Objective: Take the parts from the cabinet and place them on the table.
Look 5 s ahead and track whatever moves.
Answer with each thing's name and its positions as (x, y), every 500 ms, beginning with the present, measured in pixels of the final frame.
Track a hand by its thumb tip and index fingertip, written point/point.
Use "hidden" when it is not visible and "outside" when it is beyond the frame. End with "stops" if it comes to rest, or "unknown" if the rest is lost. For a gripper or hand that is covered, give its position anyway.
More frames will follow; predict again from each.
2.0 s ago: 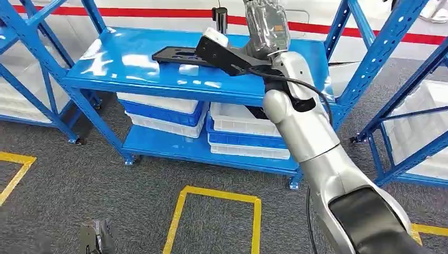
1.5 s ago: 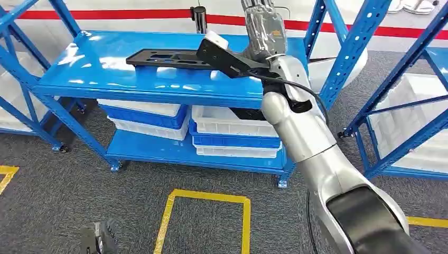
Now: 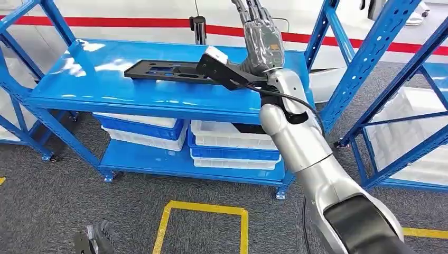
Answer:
black plastic license plate bracket: (186, 72) (182, 84) (178, 101) (179, 119) (199, 124) (198, 124) (197, 125) (197, 125) (198, 123) (198, 111) (194, 58)
right robot hand: (243, 63)/(232, 0) (235, 62)/(225, 0) (232, 65)/(221, 1) (233, 69)/(221, 3) (235, 73)/(222, 8) (214, 101)/(198, 43) (195, 137)/(181, 91) (196, 146)/(184, 108) (213, 139)/(208, 112) (221, 127)/(216, 110) (238, 82)/(234, 64)
left robot hand: (111, 239)/(105, 222) (112, 245)/(104, 229) (111, 249)/(102, 235) (109, 251)/(101, 239) outside outside outside outside outside outside outside

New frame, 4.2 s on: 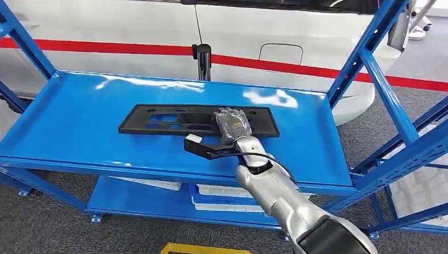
black plastic license plate bracket: (200, 121) (197, 105) (192, 27) (192, 25) (203, 25) (216, 28) (227, 33) (239, 42) (253, 57) (253, 60) (265, 66)
right robot hand: (220, 135)/(216, 116) (222, 122)/(216, 105) (249, 55)/(245, 36) (241, 58)/(243, 43) (238, 61)/(243, 48) (246, 68)/(250, 56) (258, 78)/(263, 67) (268, 92)/(273, 82) (275, 103)/(282, 92) (275, 105)/(282, 94) (284, 110)/(290, 100)

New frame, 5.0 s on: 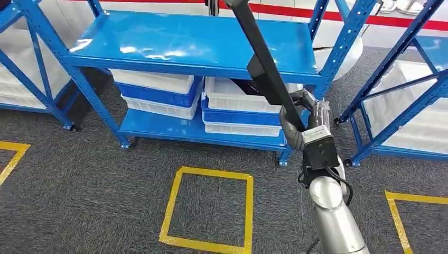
black plastic license plate bracket: (265, 66) (258, 65) (256, 57) (251, 53) (244, 51) (245, 56) (249, 63) (246, 65) (249, 68) (249, 72) (245, 73)
right robot hand: (284, 110)/(290, 100) (277, 109)/(285, 99) (276, 103)/(284, 93) (271, 100)/(279, 89) (268, 98)/(277, 87) (270, 103)/(278, 93) (272, 110)/(279, 100) (276, 118)/(283, 107) (274, 118)/(283, 107) (277, 123)/(285, 110) (271, 124)/(279, 112)
human hand: outside outside outside outside outside outside (3, 135)/(1, 138) (42, 109)/(38, 112) (71, 96)/(66, 99) (113, 77)/(108, 79) (137, 70)/(132, 72)

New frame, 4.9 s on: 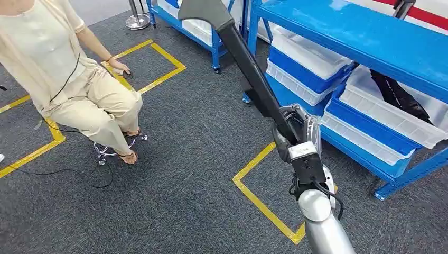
black plastic license plate bracket: (251, 75) (222, 63) (228, 66) (235, 69) (242, 72) (253, 78) (264, 81) (275, 82) (284, 83) (282, 83) (289, 82)
right robot hand: (276, 127)/(284, 115) (253, 114)/(260, 100) (256, 116)/(264, 103) (260, 118)/(268, 105) (263, 119)/(272, 107) (277, 125)/(285, 113) (288, 128)/(295, 117) (296, 128)/(303, 118) (303, 127)/(310, 117) (300, 125)/(308, 115) (303, 126)/(312, 116)
human hand: (130, 72)/(125, 74) (167, 62)/(160, 65) (196, 66)/(193, 68) (226, 71)/(227, 72) (256, 75)/(260, 75) (293, 89)/(296, 90) (324, 102)/(326, 103) (352, 117)/(354, 118) (388, 140)/(392, 141) (422, 167)/(425, 169) outside

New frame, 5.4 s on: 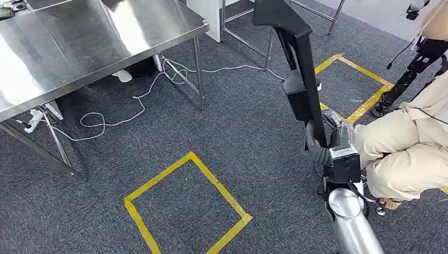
black plastic license plate bracket: (302, 79) (307, 86) (321, 99) (323, 106) (327, 104) (327, 106) (330, 111) (331, 114) (327, 114) stops
right robot hand: (309, 126)/(320, 117) (313, 130)/(325, 122) (326, 140)/(339, 132) (328, 147)/(342, 140) (331, 146)/(344, 138) (332, 147)/(345, 139) (335, 152)/(349, 143) (337, 155)/(350, 147) (336, 155)/(348, 146) stops

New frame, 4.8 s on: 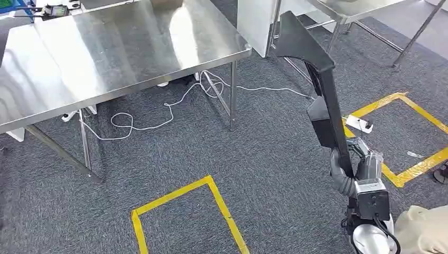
black plastic license plate bracket: (325, 110) (324, 113) (339, 103) (335, 97) (340, 68) (330, 55) (336, 44) (353, 33) (348, 29) (332, 36) (335, 44)
right robot hand: (335, 152)/(346, 143) (337, 154)/(348, 147) (343, 147)/(358, 142) (345, 141)/(358, 135) (362, 119)/(372, 108) (361, 106)/(370, 94) (371, 87)/(377, 74) (391, 65)/(390, 51) (385, 55)/(384, 41) (370, 65)/(368, 49) (372, 73)/(370, 58)

